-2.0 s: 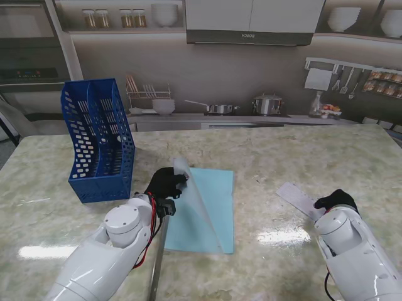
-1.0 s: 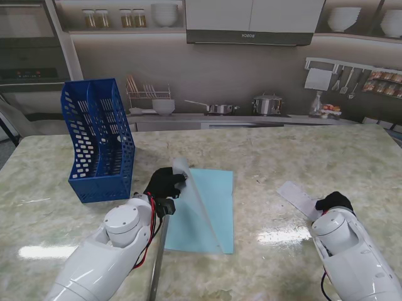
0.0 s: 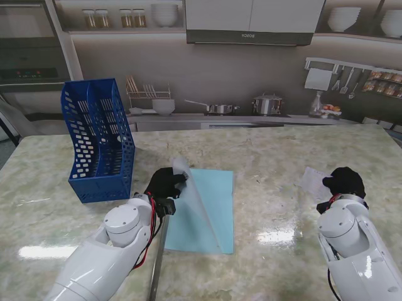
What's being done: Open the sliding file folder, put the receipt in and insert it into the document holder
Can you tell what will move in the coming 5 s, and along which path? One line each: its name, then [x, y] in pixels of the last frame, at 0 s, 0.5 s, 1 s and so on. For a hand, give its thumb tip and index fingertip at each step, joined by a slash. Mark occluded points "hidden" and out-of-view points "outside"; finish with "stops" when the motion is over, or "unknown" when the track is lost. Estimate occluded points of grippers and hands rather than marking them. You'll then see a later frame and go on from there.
white paper receipt: [323, 186] [307, 168] [261, 156] [240, 168] [223, 182] [213, 191] [205, 194] [200, 194] [198, 196] [199, 198] [202, 198]
right hand: [323, 181]/[329, 179] [305, 162]/[312, 159] [269, 153]/[276, 150] [249, 164]/[255, 161] [234, 177]/[239, 173] [225, 186]/[229, 182] [217, 187]/[222, 184] [212, 188]/[216, 184] [209, 188]/[214, 185] [209, 183]/[217, 188] [215, 176]/[224, 189]

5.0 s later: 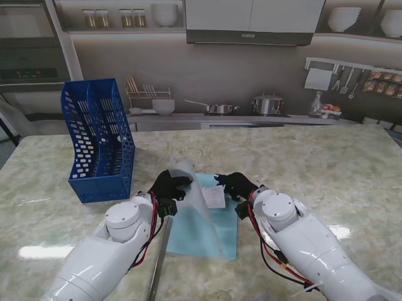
left hand: [192, 180]/[189, 186] [192, 180]/[189, 186] [192, 181]/[189, 187] [194, 180]/[190, 187] [198, 180]/[195, 187] [204, 179]/[201, 186] [207, 178]/[205, 187] [207, 173]/[207, 189] [206, 169]/[208, 188] [204, 166]/[208, 186] [202, 165]/[206, 185]
right hand: [215, 176]/[224, 189] [227, 172]/[227, 187] [239, 165]/[235, 181] [237, 164]/[228, 182] [237, 165]/[225, 184] [237, 166]/[223, 186] stops

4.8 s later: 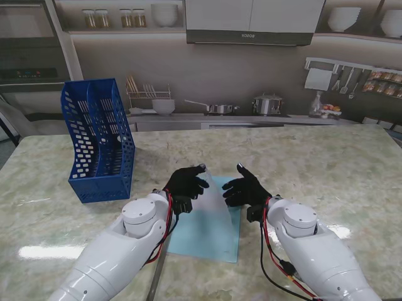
left hand: [204, 166]/[209, 186] [197, 164]/[202, 185] [190, 164]/[194, 183] [183, 167]/[187, 177] [181, 169]/[184, 178] [178, 169]/[180, 179] [175, 170]/[174, 180] [173, 170]/[171, 180] [174, 170]/[173, 179] [177, 172]/[177, 181] [180, 178]/[179, 183]
right hand: [239, 165]/[222, 187] [233, 171]/[222, 188] [228, 179]/[223, 188] [226, 189]/[225, 189] [224, 192]/[224, 189] [222, 191]/[224, 189] [224, 190]/[225, 188] [225, 188]/[226, 185] [224, 184]/[226, 181] [223, 181]/[225, 177] [222, 178]/[225, 174]

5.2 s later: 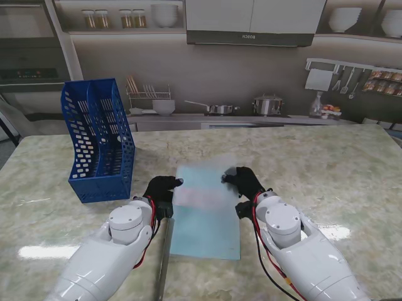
white paper receipt: [199, 198] [199, 197] [201, 197] [201, 196] [202, 193] stops
light blue sliding file folder: [205, 210] [207, 209] [209, 209] [211, 209] [211, 206] [209, 203] stops
left hand: [182, 181]/[179, 184] [185, 186]/[182, 184] [187, 192]/[183, 184] [189, 193]/[183, 183] [190, 190]/[184, 179] [188, 187]/[180, 174] stops
right hand: [222, 177]/[225, 173] [222, 176]/[225, 171] [222, 175]/[225, 171] [222, 175]/[226, 171] [224, 172]/[228, 170] [229, 167]/[231, 172] [239, 160]/[246, 162] [246, 155]/[249, 157] [247, 153]/[241, 159] [243, 155]/[238, 162] [244, 157]/[237, 166]

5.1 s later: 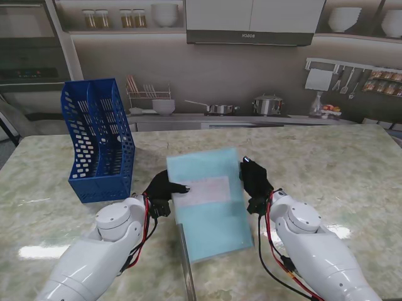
white paper receipt: [202, 191] [202, 190] [203, 190] [203, 191] [204, 191] [204, 191] [204, 191] [203, 190] [203, 186] [204, 180] [205, 175]
light blue sliding file folder: [210, 203] [209, 203] [210, 203] [210, 203] [210, 203] [211, 204] [211, 204] [210, 202] [210, 198] [210, 193] [212, 188]
left hand: [189, 189]/[181, 175] [189, 188]/[180, 174] [189, 187]/[181, 174] [190, 188]/[182, 174] [190, 188]/[182, 174] [190, 188]/[182, 174] [190, 188]/[182, 174] [189, 186]/[182, 174] [186, 178]/[181, 175] [180, 177]/[180, 186] [179, 197]/[179, 204]
right hand: [245, 158]/[237, 167] [242, 167]/[234, 174] [237, 172]/[231, 178] [233, 174]/[230, 179] [229, 176]/[229, 179] [225, 178]/[228, 179] [222, 179]/[227, 179] [221, 178]/[227, 178] [222, 174]/[227, 175] [223, 168]/[229, 170] [225, 163]/[231, 166]

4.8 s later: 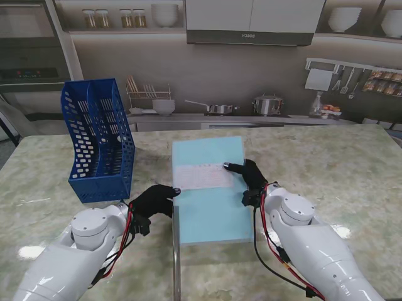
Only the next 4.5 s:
white paper receipt: [204, 176] [205, 172] [205, 169] [206, 167] [206, 166] [204, 169] [201, 175] [200, 182] stops
light blue sliding file folder: [211, 189] [213, 185] [213, 181] [214, 180] [214, 179] [212, 181] [210, 188] [206, 194] [203, 193] [202, 191]
left hand: [180, 191]/[180, 199] [179, 208]/[178, 212] [183, 221]/[178, 218] [185, 224]/[179, 220] [183, 222]/[178, 219] [182, 220]/[177, 217] [183, 217]/[177, 213] [182, 211]/[174, 206] [181, 206]/[172, 201] [180, 203]/[171, 198]
right hand: [224, 165]/[230, 167] [226, 161]/[232, 164] [226, 157]/[232, 159] [226, 156]/[233, 157] [227, 155]/[234, 157] [225, 157]/[232, 157] [221, 162]/[229, 160] [216, 169]/[225, 164] [214, 171]/[224, 166] [214, 172]/[224, 167]

